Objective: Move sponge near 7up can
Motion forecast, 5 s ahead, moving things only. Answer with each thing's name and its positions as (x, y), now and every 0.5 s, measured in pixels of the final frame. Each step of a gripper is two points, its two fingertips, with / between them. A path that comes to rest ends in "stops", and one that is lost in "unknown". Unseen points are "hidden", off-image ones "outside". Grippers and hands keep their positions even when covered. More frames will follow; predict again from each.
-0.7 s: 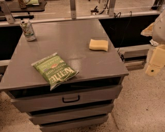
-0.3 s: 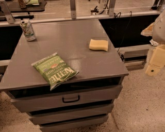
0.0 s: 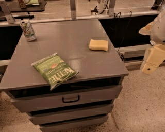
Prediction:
yellow sponge: (99, 45) (99, 45) (99, 45) (99, 45) (99, 45) (98, 44) (98, 43) (99, 37) (98, 38) (82, 35) (64, 31)
robot gripper: (143, 75)/(139, 32) (126, 66)/(126, 28) (111, 57)/(115, 26) (102, 52)/(107, 26) (99, 52)/(105, 31) (97, 49)/(102, 35) (96, 47)/(98, 38) (98, 41)/(100, 33) (96, 42)/(98, 34) (81, 40)/(83, 30) (63, 36)/(65, 26)

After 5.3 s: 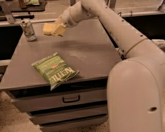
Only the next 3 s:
yellow sponge: (53, 30) (47, 32) (44, 33) (44, 34) (43, 35) (43, 36) (44, 37)
robot gripper: (52, 34)/(54, 25) (45, 36)/(48, 26) (43, 37)/(45, 28) (42, 38)/(45, 29) (44, 39)/(47, 26) (48, 40)/(52, 22) (51, 41)/(56, 19)

